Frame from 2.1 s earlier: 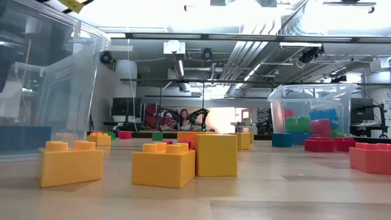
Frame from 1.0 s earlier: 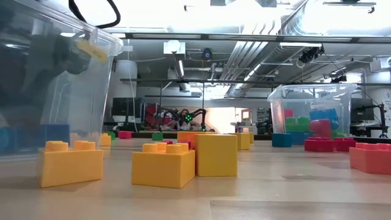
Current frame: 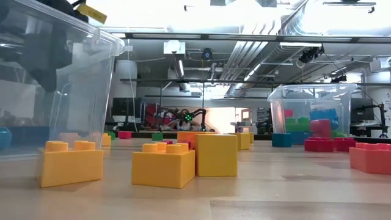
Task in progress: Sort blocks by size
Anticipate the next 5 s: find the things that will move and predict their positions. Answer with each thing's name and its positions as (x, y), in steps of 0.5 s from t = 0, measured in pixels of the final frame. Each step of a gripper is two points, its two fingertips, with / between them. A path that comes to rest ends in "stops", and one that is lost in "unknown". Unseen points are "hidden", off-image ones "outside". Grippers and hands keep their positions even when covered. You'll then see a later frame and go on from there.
clear plastic bin with label: (51, 84) (50, 84) (58, 87) stops
large blue block: (27, 137) (27, 137) (44, 136) (48, 130) (59, 73) (126, 5) (236, 19) (293, 27) (300, 78) hidden hidden
large blue block: (1, 138) (1, 138) (12, 139) (15, 139) stops
robot's left gripper: (50, 85)/(50, 85) (28, 108)/(27, 109) (29, 127)/(28, 142) (29, 121)/(29, 126) (39, 88)/(39, 88) outside (253, 4)/(253, 4) (289, 32)/(289, 32) (288, 38)/(294, 35) (240, 31)/(242, 21) (170, 11)/outside

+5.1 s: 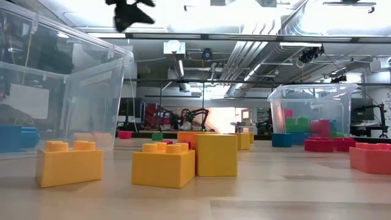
clear plastic bin with label: (58, 87) (58, 87) (58, 87) (59, 87) (62, 77) (64, 79) (64, 79) (64, 79) (65, 79) (65, 79) (62, 80)
large blue block: (15, 139) (15, 139) (15, 139) (15, 139) (20, 126) (26, 141) (26, 141) (26, 141) (28, 141) (31, 141) (32, 141)
robot's left gripper: (153, 15)/outside outside outside (98, 34)/(90, 23) (80, 74)/(77, 65) (66, 49)/(64, 34) outside outside (18, 4)/outside (30, 56)/outside (41, 102)/outside
robot's right gripper: outside outside outside (92, 29)/(92, 29) (96, 33)/(96, 33) (106, 32)/(106, 32) outside outside outside outside outside

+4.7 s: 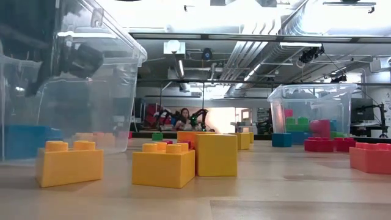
clear plastic bin with label: (65, 79) (60, 80) (50, 82) (46, 86) (47, 89) (50, 89) (52, 89) (53, 89) (54, 89) (56, 89) (58, 89)
large blue block: (32, 141) (31, 142) (29, 141) (26, 139) (24, 139) (28, 138) (33, 138) (36, 137) (40, 137) (48, 135) (58, 134)
robot's left gripper: (22, 85)/outside (44, 110)/outside (37, 129)/outside (58, 86)/(31, 82) (48, 109)/(30, 104) (56, 106)/(34, 103) (50, 103)/(14, 100) (82, 95)/(56, 95) (91, 98)/(57, 97) (89, 101)/(51, 102) (79, 123)/(29, 130)

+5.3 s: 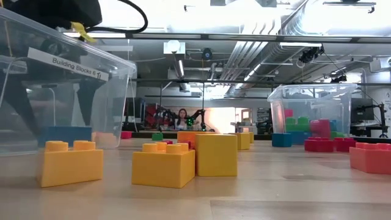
clear plastic bin with label: (59, 89) (65, 88) (72, 90) stops
large blue block: (65, 137) (94, 130) (104, 113) (112, 38) hidden (267, 30) (307, 81) (324, 107) (329, 108) stops
robot's left gripper: (86, 121)/(39, 130) (108, 133)/(72, 148) (115, 118)/(107, 127) outside outside (269, 20)/(274, 15) (284, 34)/(294, 24) (253, 30)/(258, 21) outside outside outside
robot's right gripper: outside outside outside outside outside outside outside outside outside (194, 32)/(194, 32) (172, 75)/(172, 75)

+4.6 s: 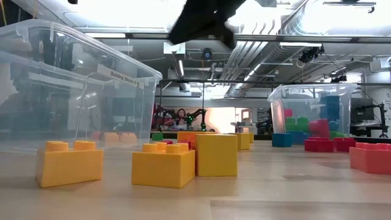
clear plastic bin with label: (75, 90) (75, 90) (64, 92) (45, 95) (40, 97) stops
small red block: (345, 145) (345, 145) (345, 145) (345, 145) (345, 145) (345, 145) (345, 145) (345, 145) (345, 145) (345, 145) (271, 74)
small red block: (319, 145) (319, 145) (319, 145) (319, 145) (319, 145) (319, 145) (319, 145) (319, 145) (319, 145) (319, 145) (306, 145)
robot's right gripper: (170, 42)/(170, 42) (171, 78)/(171, 78) (136, 84)/(137, 84) (95, 76)/(95, 76) (121, 92)/(121, 92) (215, 89)/(215, 89) (352, 89)/(352, 90) (351, 125)/(342, 125) (348, 141)/(339, 134) (348, 154)/(345, 149) (262, 57)/(264, 61)

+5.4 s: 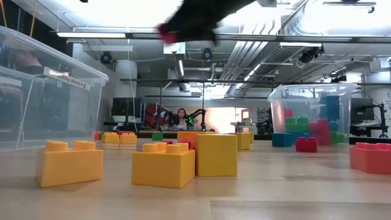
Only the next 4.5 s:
small red block: (168, 33) (75, 33) (56, 132) (51, 134) (48, 136) stops
small yellow block: (241, 141) (241, 141) (241, 141) (241, 141) (241, 141) (241, 141) (236, 128) (196, 74) (123, 59) (69, 99)
robot's right gripper: (162, 33)/(167, 40) (69, 29)/(78, 38) (77, 33)/(99, 50) (178, 54)/(182, 65) (229, 106)/(245, 111) (229, 137)/(247, 139) (235, 152)/(247, 151) (185, 59)/(191, 64) (97, 37)/(106, 45) (65, 10)/(86, 35)

